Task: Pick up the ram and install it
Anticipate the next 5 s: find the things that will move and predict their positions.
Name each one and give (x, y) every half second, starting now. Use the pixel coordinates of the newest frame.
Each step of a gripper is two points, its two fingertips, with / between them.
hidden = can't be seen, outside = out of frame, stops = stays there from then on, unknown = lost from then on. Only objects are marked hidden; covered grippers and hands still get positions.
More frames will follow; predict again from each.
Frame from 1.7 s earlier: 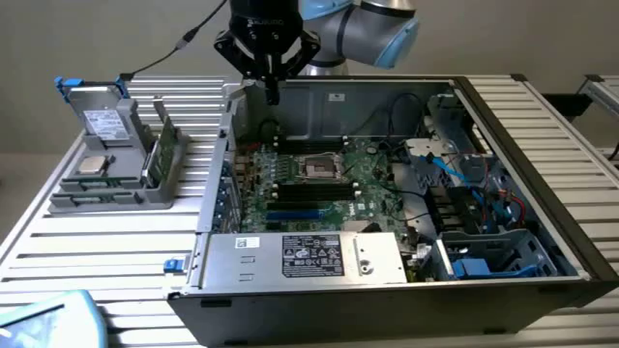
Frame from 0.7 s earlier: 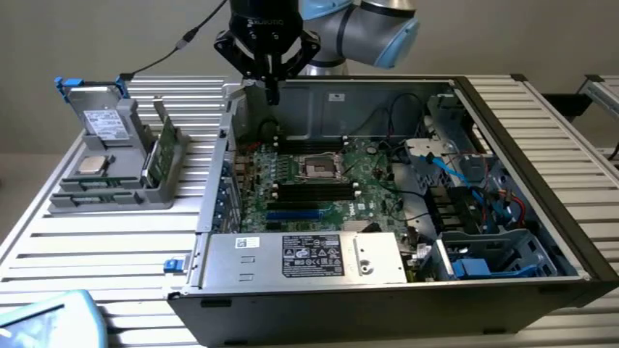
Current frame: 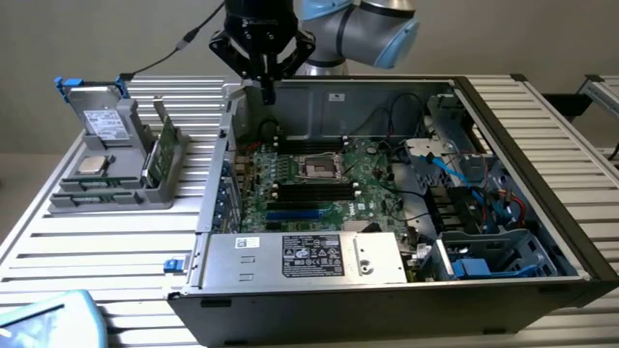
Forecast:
gripper: (269, 100)/(268, 100) (260, 100)/(259, 100) (248, 99)/(248, 99) (235, 99)/(235, 99) (223, 99)/(222, 99) (210, 99)/(209, 99) (197, 99)/(196, 99) (184, 99)/(183, 99) (171, 99)/(170, 99) (158, 99)/(157, 99) (145, 99)/(144, 99)

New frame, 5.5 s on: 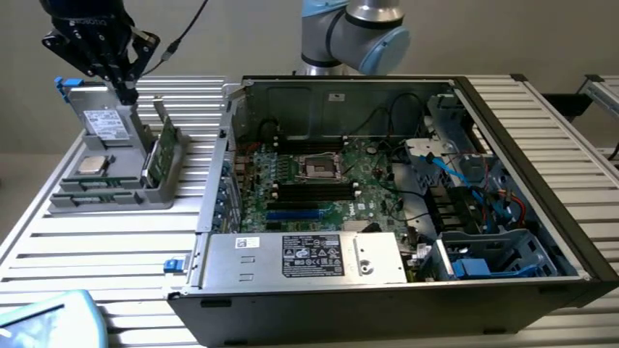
gripper: (132, 99)/(131, 99) (119, 99)/(118, 99) (105, 99)/(105, 99) (91, 99)/(91, 99) (77, 99)/(76, 99) (61, 99)/(60, 99) (58, 99)/(57, 99) stops

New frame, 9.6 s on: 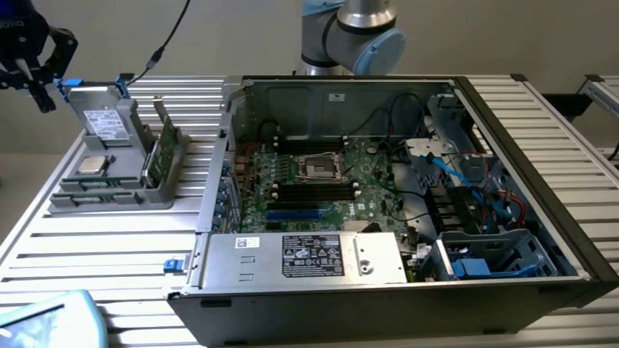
gripper: (48, 105)/(47, 105) (48, 107)/(48, 107) (50, 108)/(49, 109) (52, 110)/(52, 110) (55, 111)/(55, 112) (59, 113)/(58, 113) (61, 114)/(61, 114) (63, 115)/(62, 115) stops

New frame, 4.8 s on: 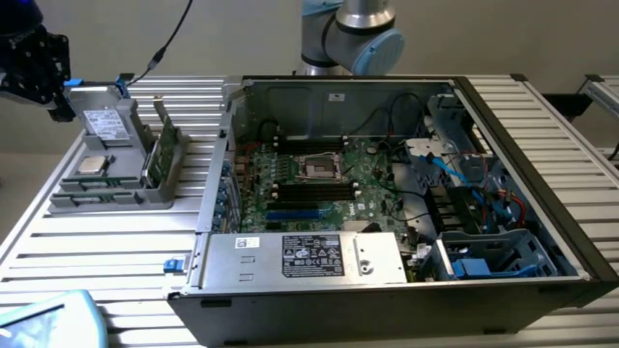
gripper: (65, 117)/(65, 117) (65, 117)/(64, 118) (62, 117)/(62, 117) (62, 117)/(62, 117) (65, 113)/(59, 122) (65, 113)/(59, 122) (66, 114)/(59, 124) (67, 117)/(60, 126) (69, 121)/(62, 130) (70, 126)/(64, 135) (71, 131)/(65, 140)

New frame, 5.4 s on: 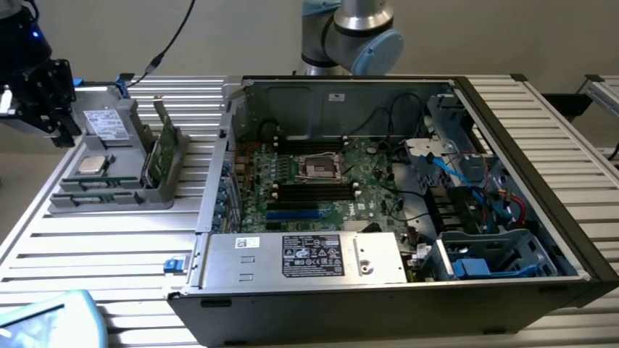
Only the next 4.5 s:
gripper: (73, 134)/(66, 144) (74, 140)/(68, 149) (76, 144)/(70, 154) (77, 149)/(71, 158) (77, 153)/(71, 163) (78, 157)/(73, 167) (81, 161)/(76, 171) (87, 165)/(81, 174) (91, 169)/(86, 178) (93, 172)/(88, 182)

